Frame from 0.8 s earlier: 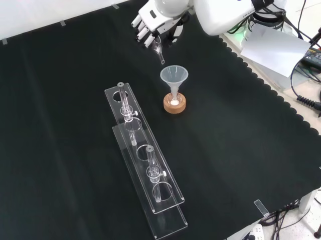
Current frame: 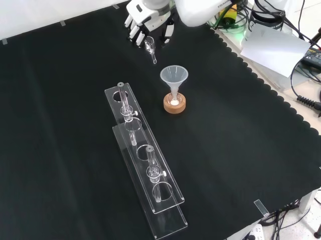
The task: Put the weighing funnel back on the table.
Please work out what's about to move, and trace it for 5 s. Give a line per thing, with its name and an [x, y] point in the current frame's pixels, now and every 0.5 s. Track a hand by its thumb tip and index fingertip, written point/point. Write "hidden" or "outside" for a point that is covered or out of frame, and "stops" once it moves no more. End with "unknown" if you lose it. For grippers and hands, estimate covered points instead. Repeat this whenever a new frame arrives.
clear glass weighing funnel: [150, 48] [145, 55] [140, 63] [137, 74] [136, 81] [137, 86] [136, 88] [135, 89] [133, 90] stops
white five-fingered robot hand: [163, 46]/[139, 47] [157, 53]/[134, 54] [151, 62]/[129, 62] [148, 72]/[126, 73] [147, 80]/[125, 81] [148, 83]/[125, 85] [147, 86]/[125, 87] [146, 87]/[124, 89] [143, 89]/[122, 89] [142, 89]/[118, 89] [146, 86]/[111, 87]

